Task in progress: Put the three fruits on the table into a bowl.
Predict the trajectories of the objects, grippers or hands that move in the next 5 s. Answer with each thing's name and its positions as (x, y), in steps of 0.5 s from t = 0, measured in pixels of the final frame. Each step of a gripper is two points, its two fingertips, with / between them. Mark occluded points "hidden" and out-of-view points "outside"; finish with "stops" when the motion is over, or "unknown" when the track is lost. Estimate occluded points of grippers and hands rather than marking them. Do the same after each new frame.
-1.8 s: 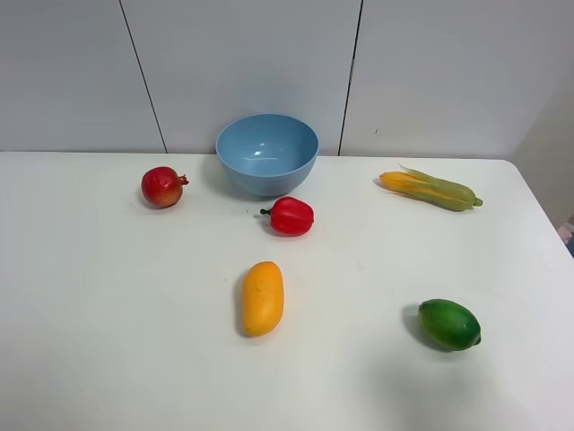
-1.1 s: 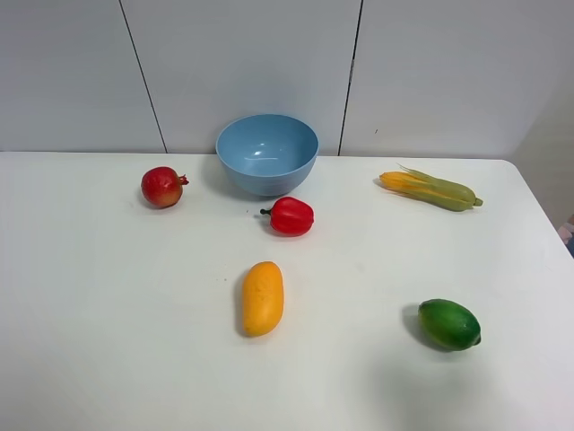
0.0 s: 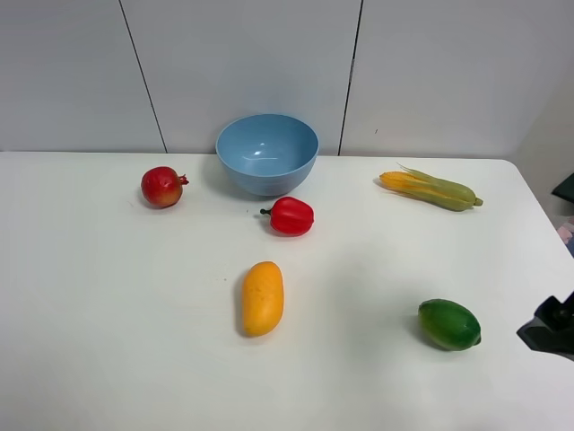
green lime: (449, 324) (449, 324) (449, 324) (449, 324) (449, 324) (441, 307) (376, 234) (304, 154) (279, 136) (280, 152) (263, 161)
right gripper: (518, 333)/(570, 280) (489, 341)/(534, 290) (463, 344)/(503, 294) (442, 345)/(478, 297) (433, 355)/(465, 304) (423, 330)/(450, 290) (358, 255)/(388, 225) (286, 174)/(320, 154) (254, 144)/(301, 123) (243, 142)/(310, 115) (228, 204)/(298, 183)

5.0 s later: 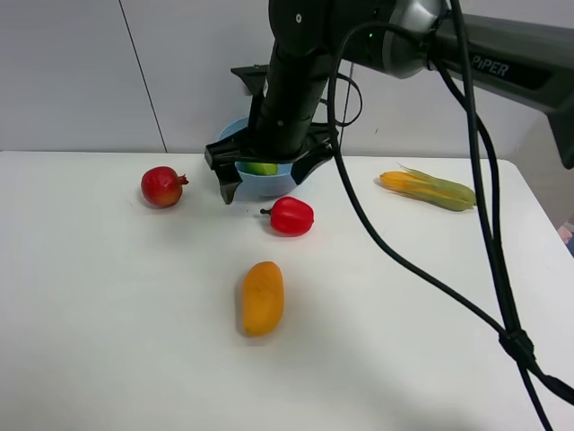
orange-yellow mango: (262, 298) (262, 298) (262, 298) (262, 298) (262, 298) (261, 292) (258, 260) (255, 228) (257, 193) (260, 158) (265, 136)
right gripper: (228, 204)/(298, 183) (220, 233)/(294, 216) (235, 279)/(310, 266) (232, 290)/(305, 278) (230, 300)/(299, 291) (228, 301)/(292, 293) (229, 269)/(284, 256) (230, 236)/(276, 218) (236, 203)/(276, 186) (242, 170)/(277, 155) (248, 148)/(281, 133)

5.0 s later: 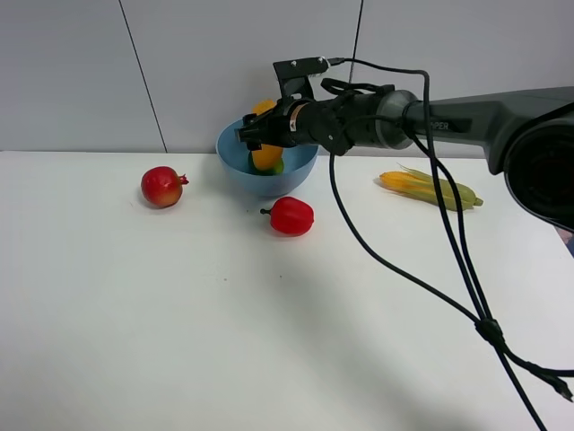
orange-yellow mango: (265, 136) (284, 164) stops
right gripper: (248, 148)/(281, 133) (257, 134)/(309, 110) (368, 125)/(435, 96) (483, 113)/(536, 81) (552, 103)/(572, 72) outside outside outside outside outside outside

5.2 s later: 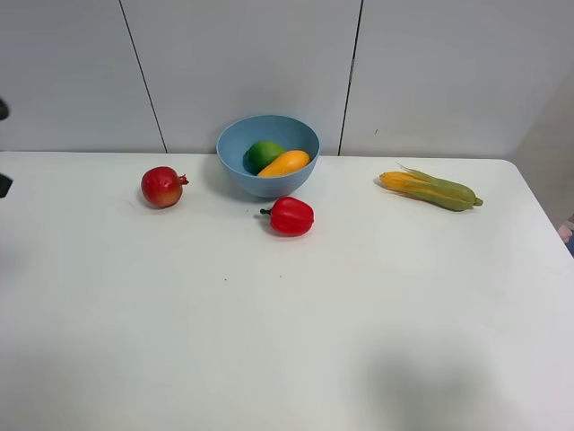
red pomegranate: (162, 187) (162, 187) (162, 187) (162, 187) (162, 187) (162, 186) (171, 172) (208, 113) (233, 108) (244, 150) (249, 165)
left gripper: (10, 185)/(6, 112) (106, 151)/(90, 123) (130, 167)/(116, 140) (155, 183)/(142, 158) (169, 193)/(158, 169) (172, 197)/(163, 172) (185, 183)/(176, 159) (228, 115)/(218, 96) (256, 106)/(245, 91) (266, 143)/(257, 126) (254, 114)/(248, 89)

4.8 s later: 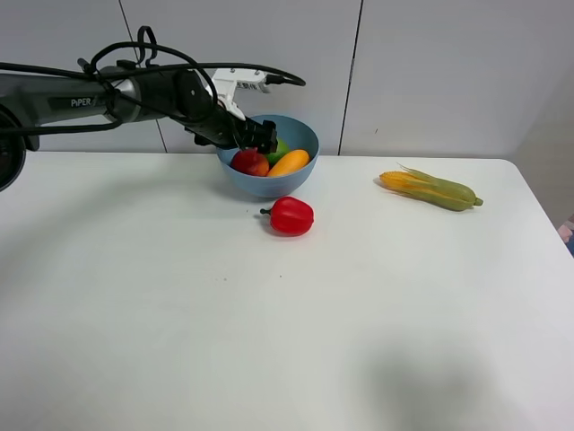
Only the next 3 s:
left gripper: (271, 149)/(264, 127) (237, 76)/(230, 47) outside outside outside outside outside

